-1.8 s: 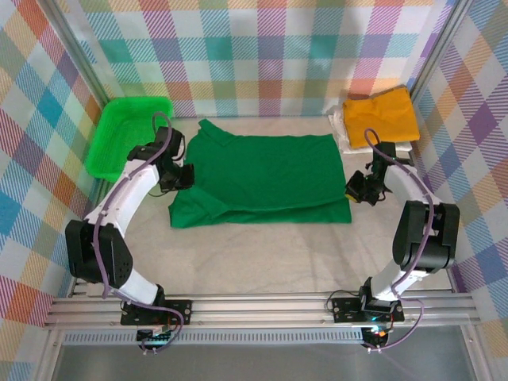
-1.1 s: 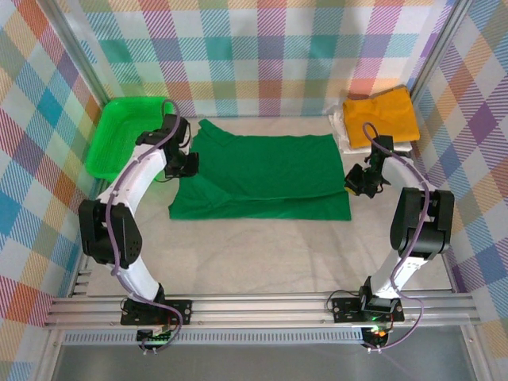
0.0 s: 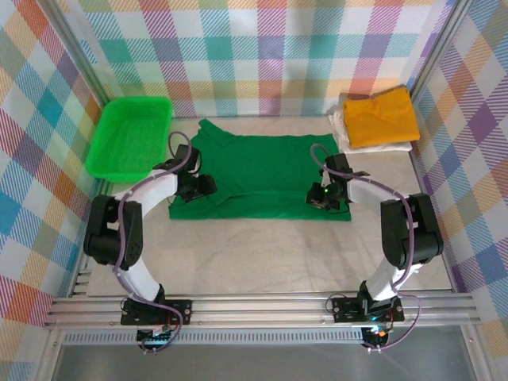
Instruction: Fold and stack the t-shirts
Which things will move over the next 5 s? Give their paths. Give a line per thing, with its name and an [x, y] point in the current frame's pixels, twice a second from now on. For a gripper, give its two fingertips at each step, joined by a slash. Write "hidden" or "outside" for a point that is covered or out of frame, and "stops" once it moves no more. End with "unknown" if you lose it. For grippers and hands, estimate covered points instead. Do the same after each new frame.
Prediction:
robot's left gripper: [198, 195]/[212, 190] [208, 187]/[213, 185] [217, 174]/[217, 174] [220, 162]/[234, 158] [210, 183]/[223, 179] [227, 177]/[228, 177] [241, 166]/[241, 166] [232, 167]/[247, 164] [186, 201]/[192, 198] [188, 206]/[189, 205] [180, 200]/[180, 200]
robot's right gripper: [309, 202]/[313, 203] [306, 197]/[311, 198] [306, 196]/[311, 198] [304, 194]/[309, 195] [302, 193]/[307, 194] [302, 190]/[307, 192] [302, 190]/[307, 192] [301, 185]/[307, 187] [313, 199]/[314, 200] [316, 206]/[316, 206] [326, 208]/[326, 208]

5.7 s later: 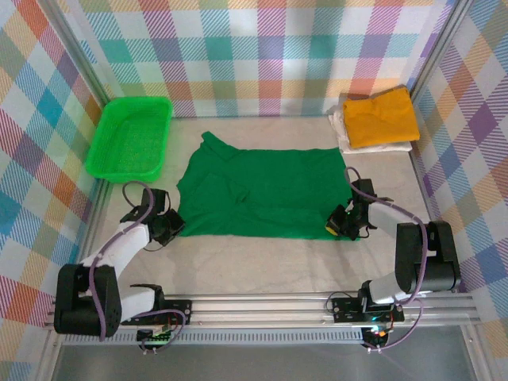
robot's left gripper: [179, 229]/[180, 228] [190, 147]/[199, 141] [203, 135]/[217, 129] [200, 143]/[213, 136] [209, 137]/[210, 136] [209, 130]/[209, 130] [209, 121]/[209, 121] [207, 125]/[208, 124] [204, 131]/[205, 131] [200, 133]/[200, 133] [197, 123]/[197, 123]
robot's right gripper: [329, 228]/[329, 228] [317, 162]/[320, 164] [308, 163]/[313, 165] [305, 166]/[310, 168] [305, 166]/[310, 168] [304, 166]/[309, 169] [319, 152]/[326, 157] [329, 141]/[338, 145] [327, 146]/[337, 150] [332, 148]/[332, 148] [331, 139]/[332, 139]

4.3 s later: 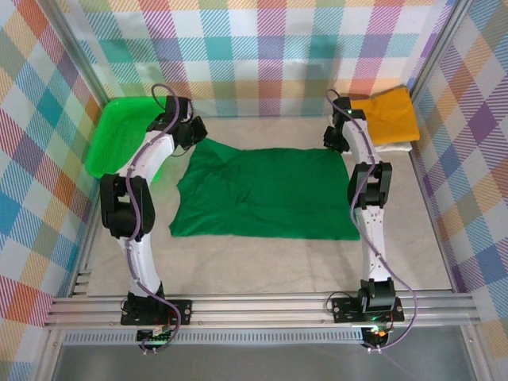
green t-shirt: [264, 192] [265, 192] [266, 191] [266, 196] [266, 201] stops
robot's left gripper: [201, 134]/[202, 134] [195, 131]/[195, 131] [199, 136]/[199, 136] [197, 146]/[197, 146] [197, 171]/[197, 171] [196, 164]/[196, 164] [198, 191]/[198, 191] [198, 204]/[198, 204] [187, 211]/[196, 205] [211, 216]/[224, 210] [215, 200]/[227, 195]
robot's right gripper: [330, 147]/[335, 149] [330, 147]/[331, 147] [336, 138]/[336, 139] [339, 148]/[339, 148] [342, 165]/[343, 165] [345, 162]/[346, 162] [347, 185]/[347, 186] [341, 188]/[347, 191] [309, 175]/[317, 178] stops

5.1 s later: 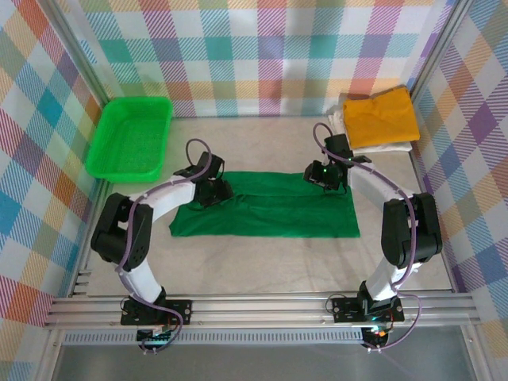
robot's left gripper: [215, 199]/[227, 195] [218, 194]/[229, 191] [214, 194]/[221, 192] [220, 205]/[224, 203] [218, 203]/[225, 201] [223, 199]/[223, 199] [225, 203]/[225, 203] [219, 219]/[232, 215] [204, 199]/[220, 193] [210, 218]/[210, 218] [199, 207]/[205, 205]

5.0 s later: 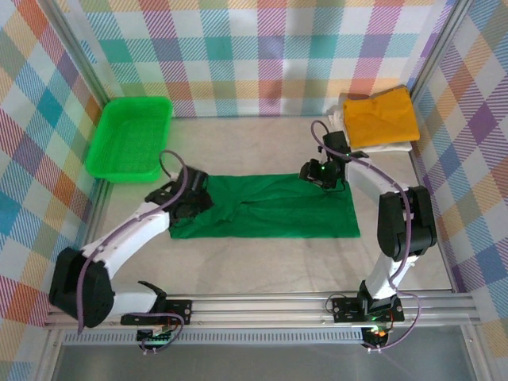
robot's left gripper: [198, 203]/[204, 200] [201, 181]/[202, 181] [199, 169]/[200, 169] [201, 165]/[204, 164] [204, 164]/[209, 162] [213, 188]/[213, 188] [232, 156]/[232, 156] [236, 144]/[236, 144] [219, 156]/[219, 156] [225, 165]/[226, 165] [245, 139]/[245, 139]
robot's right gripper: [304, 177]/[313, 181] [327, 180]/[327, 180] [332, 188]/[332, 188] [332, 204]/[332, 204] [317, 179]/[317, 179] [311, 189]/[312, 189] [310, 205]/[310, 205] [290, 215]/[291, 215] [265, 164]/[266, 164] [263, 168]/[264, 168] [293, 159]/[294, 160]

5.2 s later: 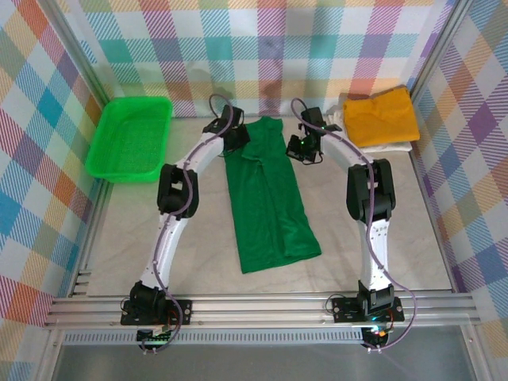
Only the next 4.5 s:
robot's left gripper: [243, 141]/[243, 141] [230, 151]/[230, 151] [241, 155]/[241, 155] [246, 141]/[246, 141] [227, 147]/[228, 146] [217, 227]/[226, 223] [231, 248]/[242, 244] [236, 251]/[246, 247] [244, 252]/[249, 251] [245, 250]/[245, 250]
robot's right gripper: [289, 155]/[289, 155] [274, 156]/[275, 156] [279, 166]/[279, 166] [282, 158]/[283, 158] [278, 161]/[278, 161] [309, 212]/[317, 215] [313, 224]/[321, 228] [312, 220]/[320, 224] [312, 223]/[320, 227] [310, 234]/[319, 239]

